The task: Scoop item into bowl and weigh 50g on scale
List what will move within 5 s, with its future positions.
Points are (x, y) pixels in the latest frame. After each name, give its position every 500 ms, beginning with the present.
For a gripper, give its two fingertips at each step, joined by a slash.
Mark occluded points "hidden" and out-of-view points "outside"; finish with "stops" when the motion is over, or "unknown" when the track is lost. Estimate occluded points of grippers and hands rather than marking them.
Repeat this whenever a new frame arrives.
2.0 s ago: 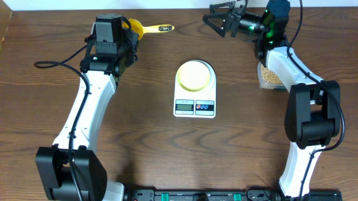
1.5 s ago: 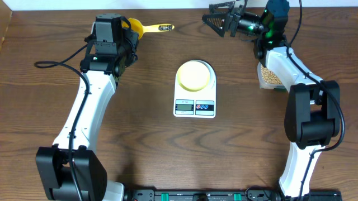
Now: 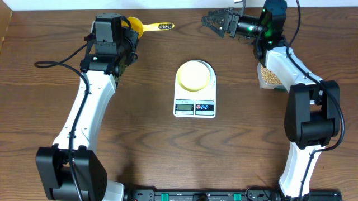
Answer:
yellow measuring scoop: (145, 27) (158, 29) (169, 30) (169, 30) (168, 29) (167, 27) (167, 27) (166, 27) stops
robot's left gripper: (131, 36)/(132, 35) (143, 37)/(143, 36) (154, 37)/(154, 36) (154, 37)/(154, 36) (154, 37)/(154, 36) (154, 37)/(154, 36) (154, 37)/(154, 36) (153, 37)/(153, 36) (153, 37)/(153, 36) (153, 39)/(153, 38) (151, 47)/(155, 30)
robot's right gripper: (203, 20)/(208, 16) (175, 34)/(178, 29) (177, 35)/(178, 32) (177, 34)/(178, 32) (178, 29)/(179, 27) (179, 21)/(180, 20) (178, 20)/(179, 20) (176, 22)/(177, 22) (174, 24)/(174, 24) stops

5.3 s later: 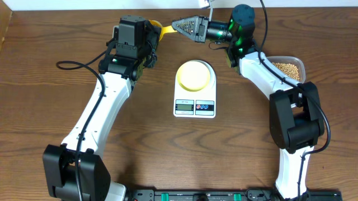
yellow measuring scoop: (165, 30) (182, 22) (209, 11) (227, 8) (240, 10) (256, 11) hidden (296, 5) (295, 5) (292, 6) (289, 7)
robot's left gripper: (150, 49)/(155, 27) (155, 46)/(161, 24) (161, 53)/(173, 35) (153, 73)/(171, 62) (147, 75)/(167, 65) (147, 74)/(166, 64) (148, 74)/(168, 66) (175, 79)/(197, 82) (187, 90)/(208, 103) (183, 90)/(204, 103) (172, 83)/(193, 96)
robot's right gripper: (174, 24)/(174, 24) (190, 18)/(190, 18) (221, 6)/(221, 6) (235, 5)/(235, 5) (244, 14)/(244, 14) outside outside outside outside (293, 2)/(293, 2) (289, 6)/(289, 6)

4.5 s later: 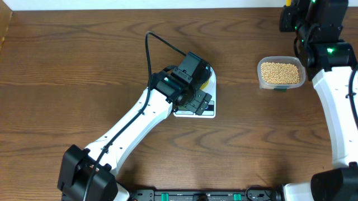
yellow measuring scoop: (292, 6) (289, 7) (287, 8) (287, 8) (287, 9) stops
robot's left gripper: (183, 90)/(204, 103) (172, 83)/(193, 96) (172, 86)/(191, 100) (170, 84)/(189, 97) (173, 86)/(193, 99) (170, 91)/(190, 103) (174, 88)/(193, 101) (177, 92)/(196, 106) (179, 92)/(197, 105) (181, 93)/(200, 106) (182, 96)/(199, 109)
robot's right gripper: (293, 2)/(293, 2) (289, 6)/(289, 6) (289, 8)/(289, 8) stops

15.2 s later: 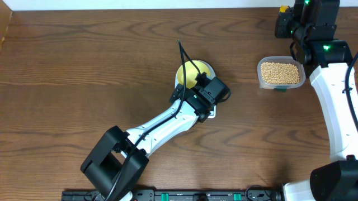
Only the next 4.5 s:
yellow measuring scoop: (287, 13) (287, 12) (286, 12) (286, 13) (285, 13) (285, 13) (285, 13) (285, 13) (283, 23) hidden
robot's left gripper: (178, 93)/(198, 104) (178, 93)/(198, 104) (178, 93)/(198, 104) (178, 93)/(198, 104) (178, 94)/(198, 105) (182, 96)/(201, 112) (170, 87)/(189, 105) stops
robot's right gripper: (288, 12)/(288, 12) (288, 10)/(288, 10) (288, 11)/(288, 11) (288, 11)/(288, 11) (287, 10)/(287, 10) (287, 10)/(287, 10) (287, 10)/(287, 10) (287, 11)/(287, 11) (281, 21)/(281, 21) (281, 28)/(281, 28)

